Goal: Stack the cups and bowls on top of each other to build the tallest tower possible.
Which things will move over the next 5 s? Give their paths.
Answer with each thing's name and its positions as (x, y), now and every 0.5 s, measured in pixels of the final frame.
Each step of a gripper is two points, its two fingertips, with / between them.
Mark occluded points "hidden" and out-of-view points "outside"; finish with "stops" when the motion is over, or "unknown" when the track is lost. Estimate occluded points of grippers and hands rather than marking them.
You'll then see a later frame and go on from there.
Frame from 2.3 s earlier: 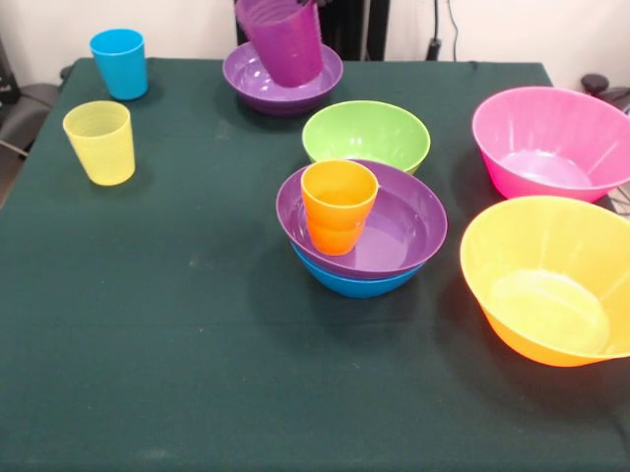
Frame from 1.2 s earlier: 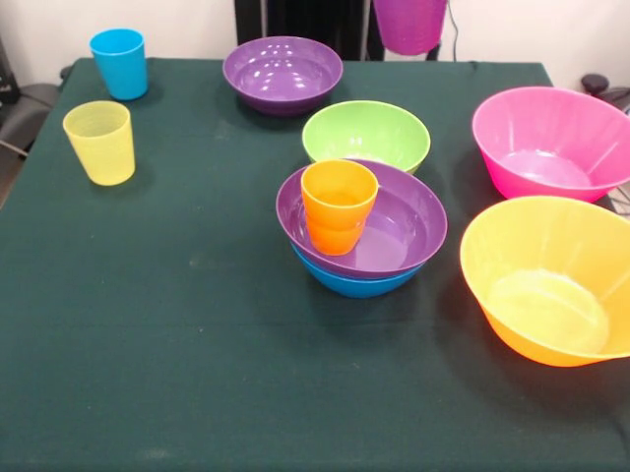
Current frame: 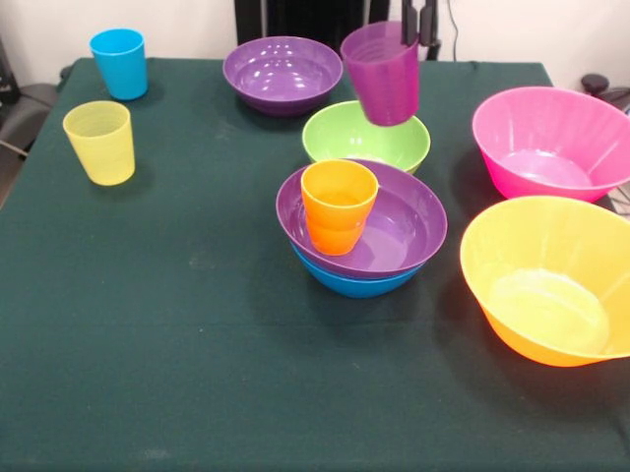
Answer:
translucent purple cup: (383, 73) (366, 105) (354, 102) (344, 88) (333, 84) (333, 89) (335, 106) (338, 112) (339, 115) (334, 102) (332, 61)
gripper: (422, 43)/(422, 43) (403, 77)/(403, 77) (391, 80)/(391, 80) (383, 62)/(383, 62) (367, 61)/(367, 61) (368, 67)/(368, 67) (371, 92)/(371, 92) (375, 101)/(375, 101) (378, 108)/(378, 108) (371, 105)/(371, 105) (368, 39)/(368, 39)

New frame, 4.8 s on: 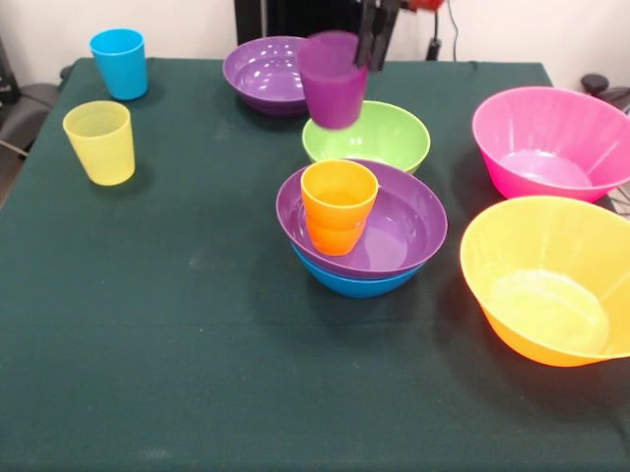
translucent purple cup: (333, 79) (330, 34) (328, 44) (327, 58) (327, 68) (327, 79) (326, 80) (326, 76) (327, 66) (328, 49) (331, 37)
gripper: (370, 65)/(370, 65) (369, 14)/(369, 14) (368, 29)/(368, 29) (364, 50)/(364, 50) (364, 61)/(364, 61) (362, 74)/(362, 74) (363, 75)/(363, 75) (362, 70)/(362, 70) (366, 59)/(366, 59) (368, 39)/(368, 39) (372, 21)/(372, 21)

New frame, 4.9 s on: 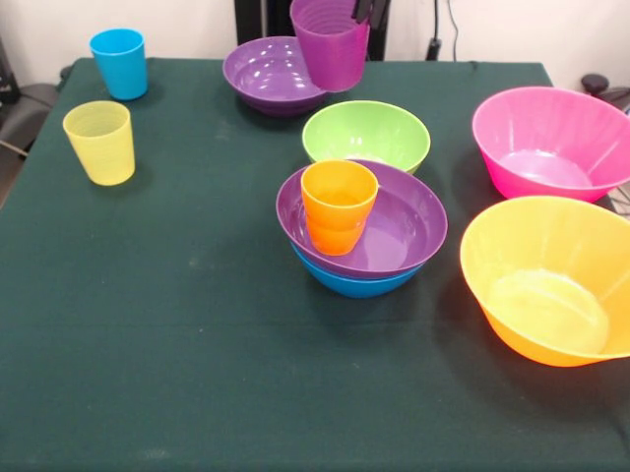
translucent purple cup: (331, 38) (334, 33) (346, 42) (348, 72) (350, 87) (350, 77) (348, 71) (336, 95) (336, 127) (328, 148) (325, 149)
orange cup: (338, 206) (338, 206) (338, 206) (338, 206) (338, 206) (338, 206) (338, 206) (338, 206) (343, 209) (360, 214) (385, 217)
gripper: (372, 21)/(372, 21) (378, 17)/(378, 17) (392, 30)/(392, 30) (390, 65)/(390, 65) (386, 80)/(386, 80) (387, 66)/(387, 66) (382, 67)/(382, 67) (375, 96)/(375, 96) (376, 131)/(376, 131) (367, 142)/(367, 142) (366, 143)/(366, 143)

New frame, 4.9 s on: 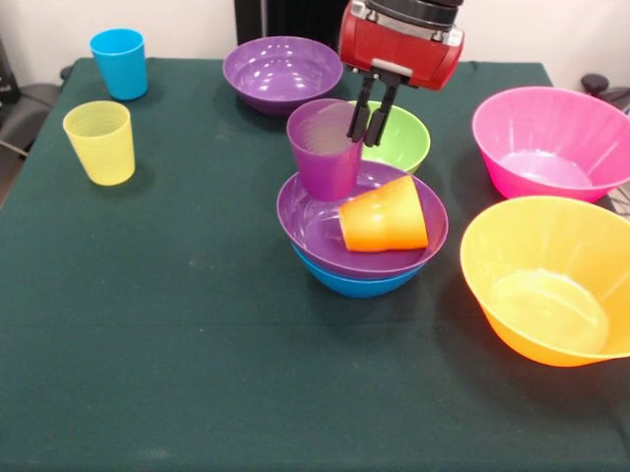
translucent purple cup: (325, 148) (325, 150) (328, 151) (328, 153) (337, 172) (340, 185) stops
gripper: (366, 142)/(366, 142) (366, 144)/(366, 144) (369, 146)/(369, 146) (371, 148)/(371, 148) (381, 153)/(363, 148) (393, 156)/(352, 144) (396, 154)/(354, 143) (401, 145)/(358, 133) (414, 55)/(363, 42) (429, 8)/outside (429, 33)/(371, 20)

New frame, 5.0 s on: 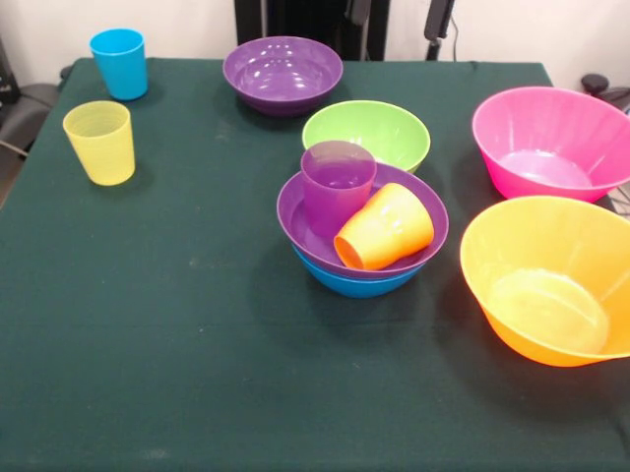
gripper: (429, 33)/(371, 21) (422, 42)/(366, 30) (419, 64)/(366, 55) (420, 77)/(372, 69) (412, 79)/(366, 73) (399, 61)/(354, 53) (388, 47)/(346, 39) (376, 41)/(337, 33) (366, 21)/(327, 13) (362, 26)/(324, 19) (336, 53)/(300, 47)

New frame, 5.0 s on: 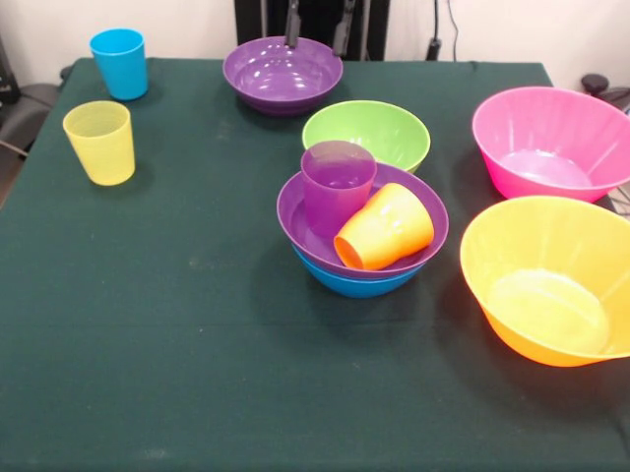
gripper: (336, 53)/(300, 47) (330, 74)/(298, 68) (363, 87)/(333, 83) (370, 92)/(342, 88) (369, 93)/(341, 89) (375, 93)/(346, 89) (370, 93)/(339, 88) (379, 104)/(348, 101) (389, 101)/(359, 99) (391, 97)/(360, 95) (392, 72)/(362, 70)

